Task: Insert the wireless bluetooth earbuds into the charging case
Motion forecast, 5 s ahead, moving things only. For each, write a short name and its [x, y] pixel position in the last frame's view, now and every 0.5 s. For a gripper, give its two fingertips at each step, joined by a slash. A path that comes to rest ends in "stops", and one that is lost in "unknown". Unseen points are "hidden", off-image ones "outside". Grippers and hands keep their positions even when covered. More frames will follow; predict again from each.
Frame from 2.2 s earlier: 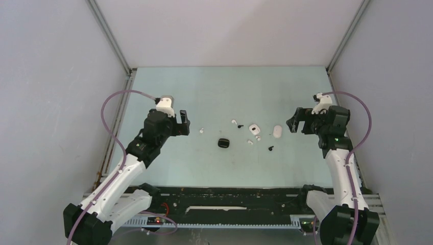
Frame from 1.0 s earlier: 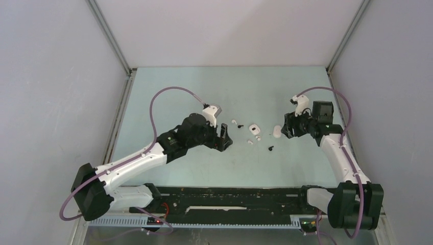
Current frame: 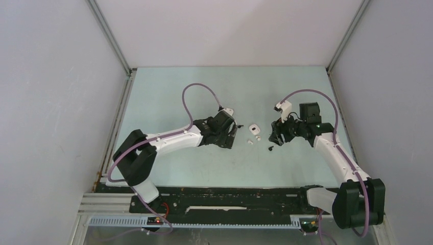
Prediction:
black charging case: hidden hidden hidden [234, 146] [234, 146] [234, 146] [234, 146] [236, 146] [242, 142] [246, 142] [247, 143]
robot's left gripper: [214, 138]/[230, 143] [218, 142]/[234, 146] [227, 146]/[241, 150] [213, 143]/[229, 148] [197, 151]/[213, 150] [197, 151]/[213, 149] [200, 149]/[215, 148] [198, 148]/[213, 146] [209, 146]/[222, 146] [239, 142]/[250, 143] [244, 145]/[250, 145]
robot's right gripper: [270, 139]/[277, 132] [271, 138]/[279, 132] [272, 138]/[280, 132] [258, 147]/[263, 137] [243, 149]/[243, 136] [240, 149]/[238, 136] [238, 149]/[236, 138] [236, 151]/[234, 144] [242, 137]/[242, 127] [249, 148]/[250, 139] [249, 147]/[251, 137]

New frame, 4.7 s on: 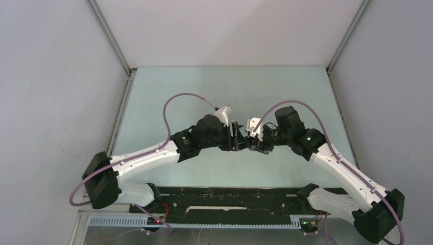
black charging case: [247, 143] [246, 143] [247, 146] [245, 157] [249, 162] [252, 162] stops
robot's left gripper: [241, 145]/[250, 145] [246, 144]/[251, 145] [248, 146]/[251, 147] [241, 162]/[242, 165] [248, 163]/[249, 166] [252, 163]/[253, 167] [253, 159]/[254, 168] [255, 160]/[256, 169] stops
robot's right gripper: [249, 147]/[250, 137] [249, 147]/[250, 138] [251, 153]/[252, 138] [260, 158]/[259, 148] [257, 166]/[256, 157] [256, 165]/[256, 161] stops

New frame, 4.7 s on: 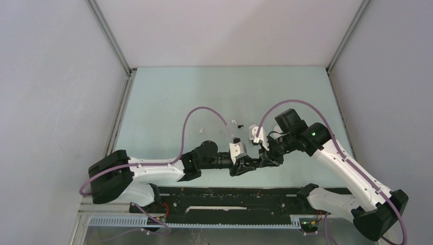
black charging case: [254, 163] [254, 163] [254, 162] [254, 162] [255, 163] [255, 163] [254, 163] [255, 164] [257, 166] [250, 161] [240, 156]
robot's left gripper: [255, 162]/[256, 168] [254, 163]/[255, 168] [255, 163]/[255, 168] [255, 164]/[256, 168] [254, 166]/[254, 169] [253, 165]/[254, 169] [254, 165]/[254, 168] [253, 167]/[254, 170] [255, 170]/[256, 174] [250, 166]/[250, 169] [238, 160]/[239, 163]
robot's right gripper: [259, 165]/[259, 161] [260, 165]/[259, 161] [260, 165]/[259, 161] [260, 165]/[260, 161] [258, 161]/[259, 155] [258, 165]/[257, 153] [258, 165]/[258, 154] [258, 162]/[259, 152] [259, 157]/[261, 148] [271, 143]/[273, 137] [269, 134]/[270, 132]

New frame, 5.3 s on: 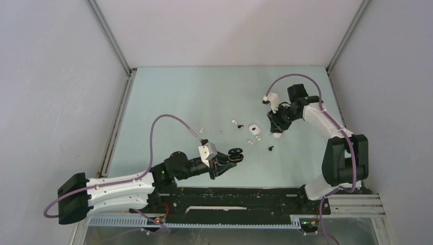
robot's right gripper: [272, 131]/[274, 128] [276, 141]/[279, 137] [273, 143]/[275, 140] [273, 145]/[275, 142] [275, 151]/[278, 148] [271, 151]/[273, 148] [269, 153]/[271, 150] [268, 146]/[270, 144] [268, 148]/[272, 144] [269, 148]/[271, 146] [270, 144]/[272, 142]

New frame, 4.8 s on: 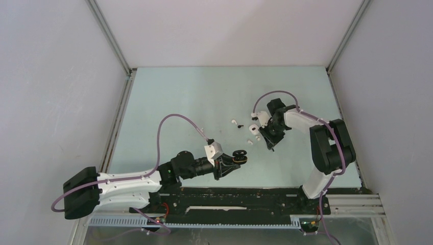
black charging case: [239, 156] [241, 155] [246, 149] [245, 145] stops
black earbud: [272, 149] [272, 132] [270, 127] [263, 133] [256, 138] [251, 139] [249, 139] [249, 139] [249, 140] stops
robot's left gripper: [239, 162]/[240, 165] [240, 161]/[242, 164] [246, 153]/[248, 156] [246, 149]/[247, 153] stops
robot's right gripper: [269, 148]/[271, 146] [271, 130]/[273, 128] [270, 118]/[271, 115] [263, 133]/[264, 129] [253, 138]/[253, 134] [248, 138]/[249, 134] [248, 138]/[249, 134] [248, 139]/[249, 135] [248, 141]/[248, 138] [248, 141]/[249, 138] [247, 149]/[250, 134]

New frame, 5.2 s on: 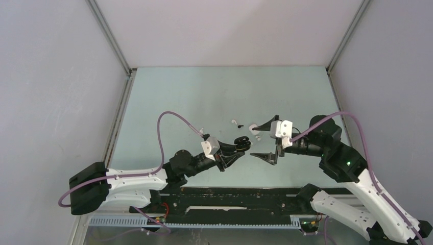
black charging case: [242, 143] [247, 151] [247, 156] [248, 157] [248, 156] [248, 156] [248, 156] [248, 156] [244, 152] [232, 145] [227, 144]
black earbud: [246, 144] [250, 153] [251, 158] [251, 159] [251, 158] [251, 158] [251, 158] [251, 158] [248, 154] [235, 146] [230, 146]
robot's left gripper: [243, 149]/[245, 152] [246, 156]/[247, 159] [246, 160]/[247, 163] [246, 161]/[247, 165] [247, 161]/[248, 164] [247, 161]/[248, 165] [247, 161]/[248, 164] [247, 161]/[248, 164] [243, 156]/[244, 159] [227, 149]/[229, 152] [227, 149]/[229, 152]
robot's right gripper: [249, 152]/[252, 129] [257, 159]/[258, 136] [258, 163]/[258, 141] [256, 161]/[257, 140] [254, 159]/[256, 140] [254, 160]/[256, 140] [253, 159]/[255, 139] [254, 161]/[255, 141] [258, 143]/[259, 123] [254, 118]/[257, 115] [246, 121]/[248, 119]

